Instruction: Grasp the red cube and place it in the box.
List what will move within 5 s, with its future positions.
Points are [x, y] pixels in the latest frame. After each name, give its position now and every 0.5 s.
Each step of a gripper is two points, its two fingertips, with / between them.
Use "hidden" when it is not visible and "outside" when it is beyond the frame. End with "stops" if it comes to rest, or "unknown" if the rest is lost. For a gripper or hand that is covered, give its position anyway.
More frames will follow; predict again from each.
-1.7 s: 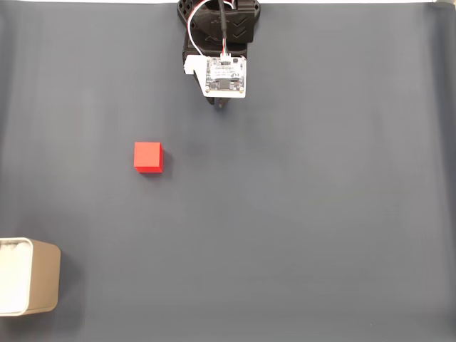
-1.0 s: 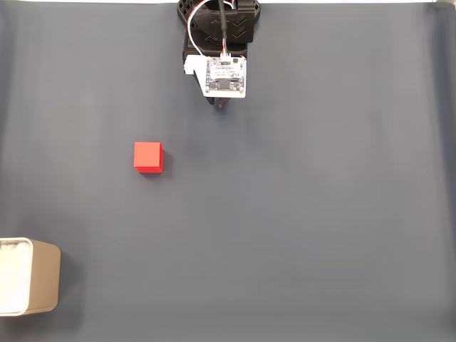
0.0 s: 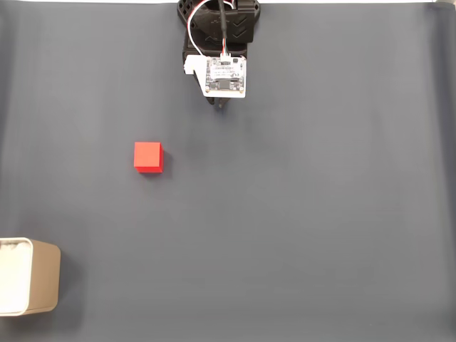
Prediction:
black robot gripper: [212, 104]/[221, 108] [212, 107]/[220, 110] [212, 115]/[219, 117] [211, 123]/[219, 125] [185, 120]/[194, 122] [151, 117]/[161, 121] [136, 121]/[157, 129] [130, 133]/[172, 141] [126, 145]/[182, 155] [127, 150]/[187, 161] [131, 152]/[195, 160]

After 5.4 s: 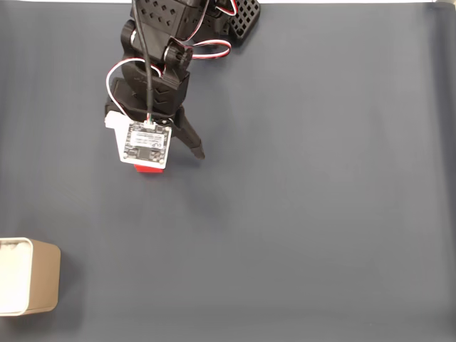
red cube: [148, 157] [152, 157] [155, 158] [156, 159] [154, 154] [124, 149] [67, 168] [29, 211] [11, 252] hidden hidden
black robot gripper: [135, 152]/[203, 158] [138, 153]/[199, 156] [141, 153]/[188, 154] [142, 154]/[172, 158] [140, 150]/[172, 156] [109, 145]/[145, 158] [53, 162]/[91, 183] [15, 203]/[53, 227] [0, 245]/[28, 271] [0, 256]/[0, 284] [0, 254]/[0, 282]

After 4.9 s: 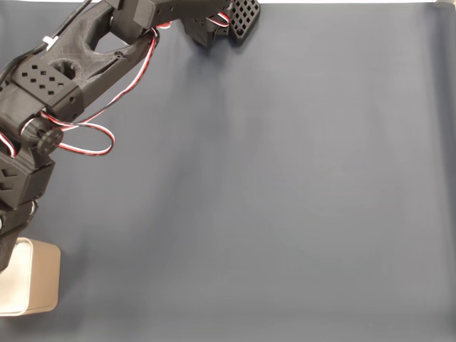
black robot gripper: [0, 254]/[0, 281] [0, 254]/[0, 283] [0, 255]/[0, 284] [0, 255]/[7, 294] [0, 254]/[24, 306] [0, 254]/[27, 309] [0, 259]/[0, 278] [30, 243]/[38, 249] [141, 194]/[150, 198] [191, 162]/[199, 166] [199, 143]/[207, 146]

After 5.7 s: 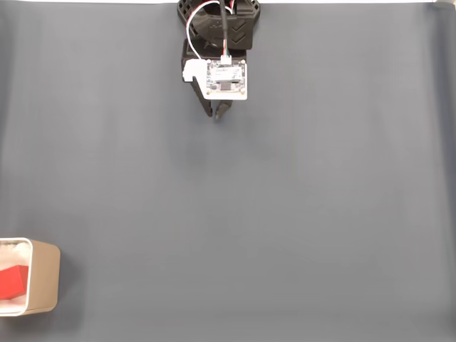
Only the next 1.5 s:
black robot gripper: [210, 116]/[217, 119] [211, 109]/[217, 112] [212, 104]/[217, 107] [212, 104]/[218, 107]

